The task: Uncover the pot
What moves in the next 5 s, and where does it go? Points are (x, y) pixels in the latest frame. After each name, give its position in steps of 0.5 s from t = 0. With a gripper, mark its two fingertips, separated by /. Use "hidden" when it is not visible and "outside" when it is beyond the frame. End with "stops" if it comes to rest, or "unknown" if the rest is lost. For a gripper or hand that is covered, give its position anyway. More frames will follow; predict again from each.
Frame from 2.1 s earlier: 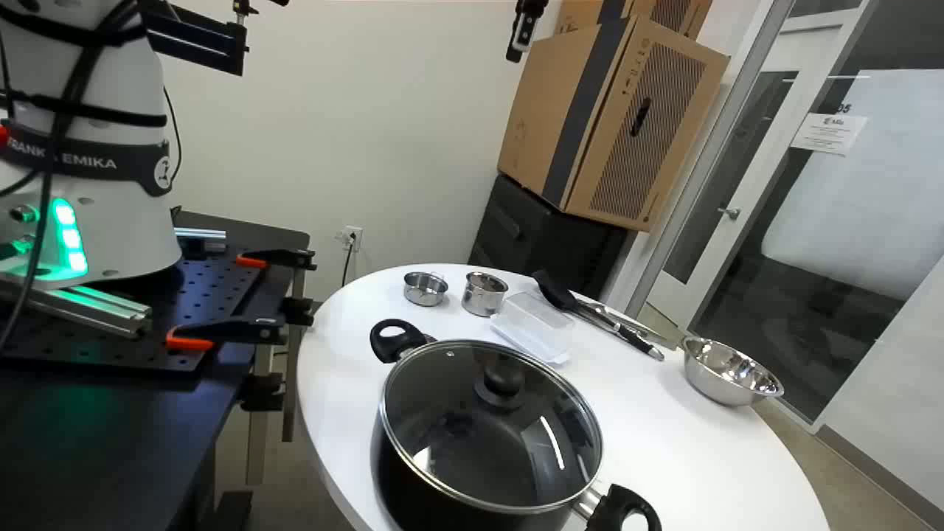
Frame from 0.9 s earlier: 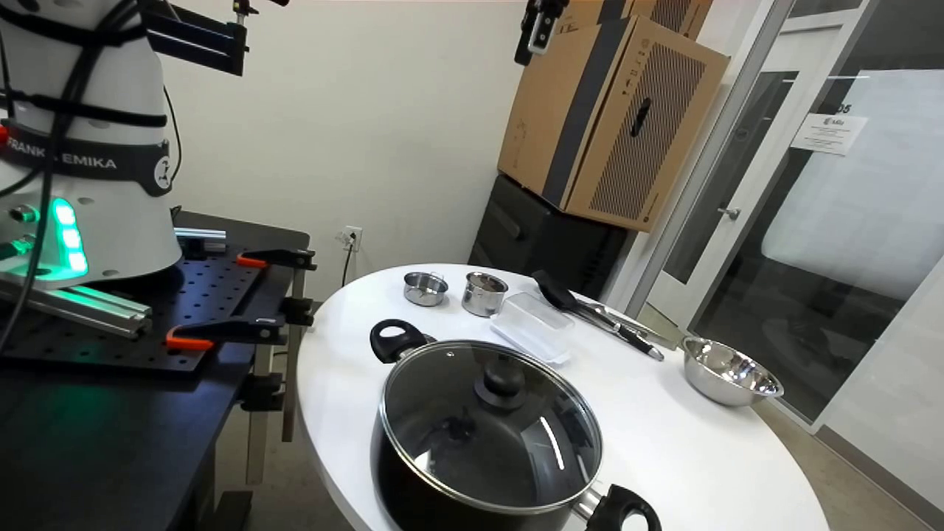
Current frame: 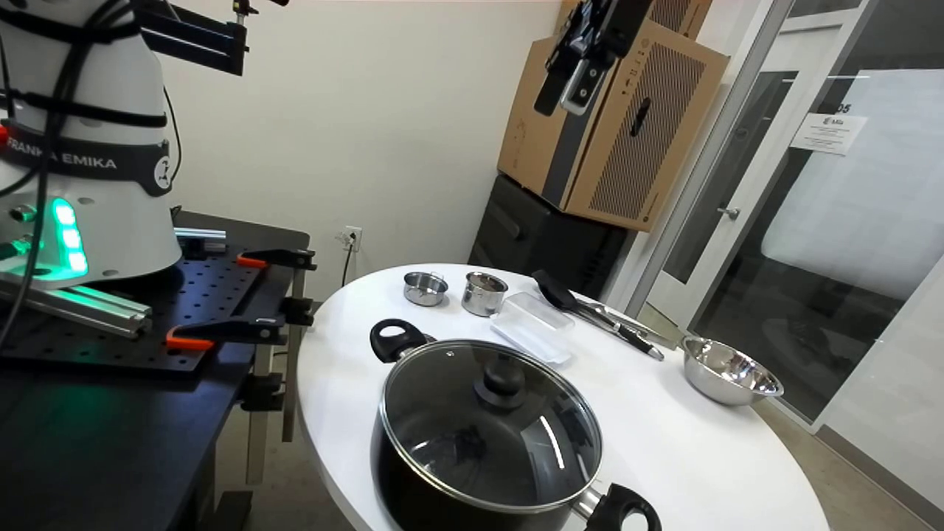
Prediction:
gripper: (571, 113)/(543, 117) (569, 117)/(542, 119) (588, 210)/(571, 188) (563, 314)/(554, 276) (541, 351)/(535, 308) (523, 374)/(517, 329) (515, 375)/(511, 329) (484, 373)/(485, 328) (487, 379)/(491, 332) (495, 393)/(496, 345) (500, 399)/(500, 360)

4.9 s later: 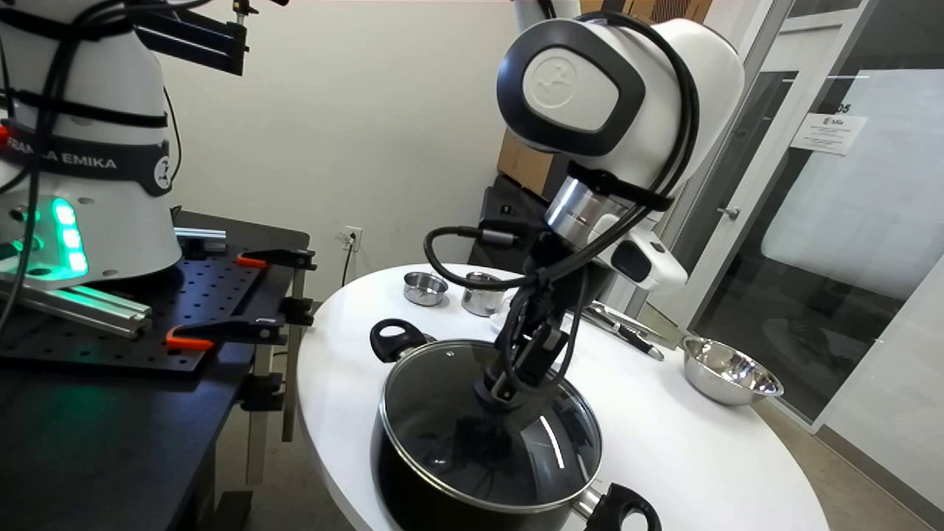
glass lid with black knob: (491, 425) (491, 424) (491, 419) (529, 359) (567, 338) (606, 336) (608, 345) (606, 353) (627, 357) (641, 373) (650, 391)
gripper: (500, 398)/(500, 353) (501, 397)/(501, 370) (501, 391)/(500, 365) (531, 321)/(527, 298) (593, 301)/(585, 283) (630, 307)/(621, 291) (609, 321)/(602, 304) (610, 332)/(605, 316) (628, 333)/(626, 319) (641, 355)/(642, 341) (648, 371)/(650, 357)

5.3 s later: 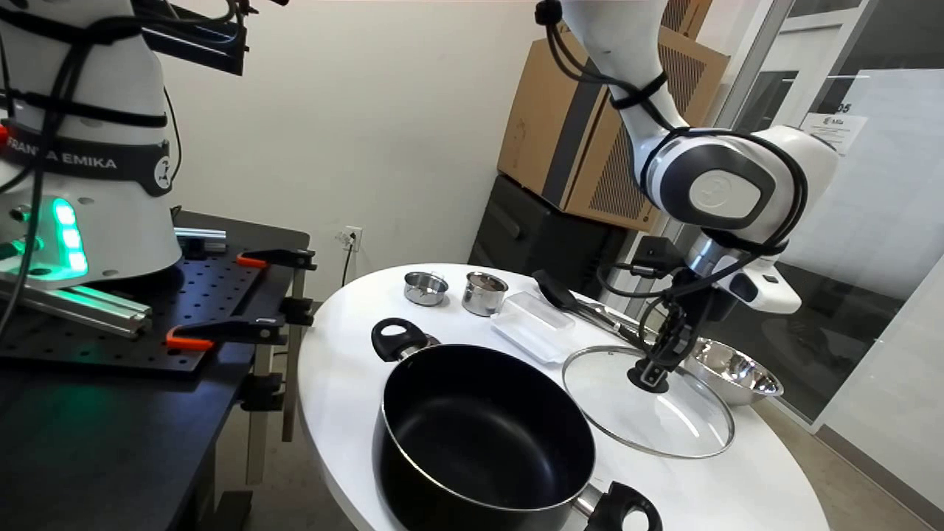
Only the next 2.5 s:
glass lid with black knob: (649, 401) (629, 412) (621, 418) (618, 423) stops
gripper: (646, 383)/(648, 368) (628, 395)/(630, 379) (619, 402)/(622, 387) (622, 405)/(625, 386) (638, 401)/(643, 372) (676, 353)/(672, 325)

